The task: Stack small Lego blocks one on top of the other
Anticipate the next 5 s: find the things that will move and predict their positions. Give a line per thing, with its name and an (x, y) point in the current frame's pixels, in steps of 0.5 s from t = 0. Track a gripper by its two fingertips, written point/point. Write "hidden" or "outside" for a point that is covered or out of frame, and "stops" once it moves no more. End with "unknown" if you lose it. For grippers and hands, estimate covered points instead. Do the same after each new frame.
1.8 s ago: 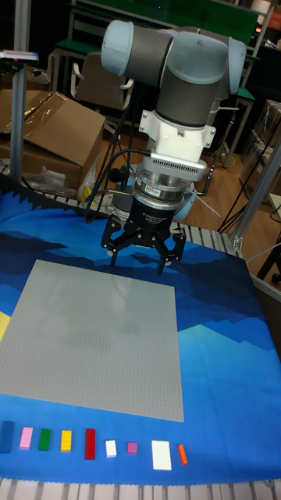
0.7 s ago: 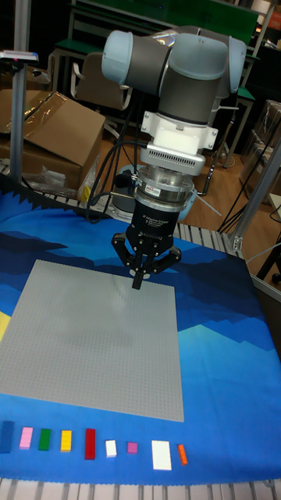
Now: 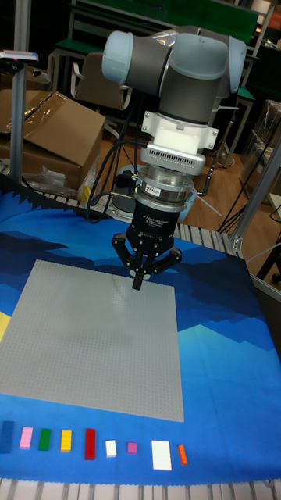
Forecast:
black two-finger gripper: (134, 288)/(138, 289) (134, 288)/(138, 289) (134, 288)/(138, 289) (134, 289)/(138, 290) (134, 290)/(138, 290) (136, 290)/(140, 291) (137, 291)/(141, 291) (132, 296)/(136, 297) (117, 310)/(121, 311) (111, 322)/(115, 323) (111, 334)/(115, 335)

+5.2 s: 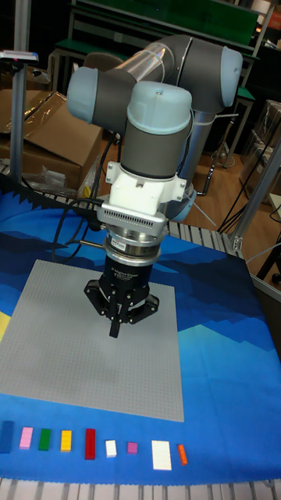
black two-finger gripper: (111, 336)/(115, 337) (84, 355)/(88, 356) (71, 373)/(75, 374) (58, 391)/(62, 392) outside outside outside outside outside outside outside

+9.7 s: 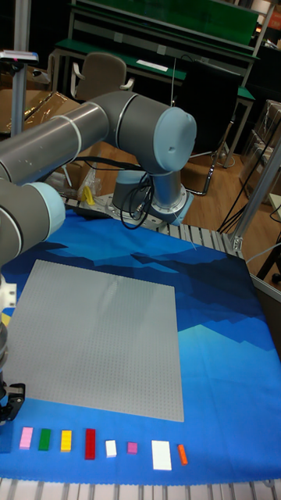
black two-finger gripper: outside outside outside outside outside (0, 427)/(0, 431) (0, 435)/(0, 439) (0, 436)/(0, 440) (0, 436)/(0, 440) (0, 437)/(0, 441) outside

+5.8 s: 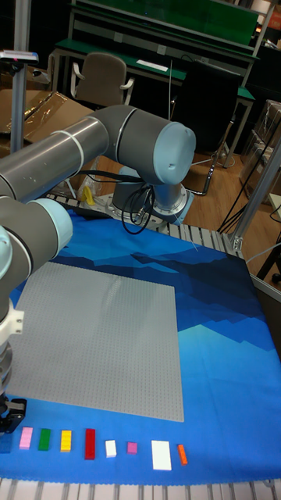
black two-finger gripper: outside outside outside outside outside outside outside outside (1, 418)/(6, 422) (8, 415)/(21, 418) (15, 411)/(37, 414)

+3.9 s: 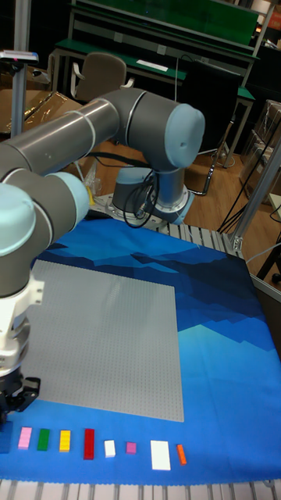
black Lego plate: hidden hidden (28, 405) (26, 410) (23, 418) (21, 424) (22, 427) (36, 409) (50, 391) (60, 381) (70, 373)
black two-finger gripper: (0, 419)/(3, 423) (7, 415)/(18, 419) (13, 411)/(34, 415) (14, 415)/(38, 419) (10, 423)/(35, 427) (9, 430)/(34, 433) (9, 432)/(34, 435) (23, 415)/(48, 417) (37, 397)/(62, 400) (47, 387)/(71, 390) (58, 379)/(81, 382)

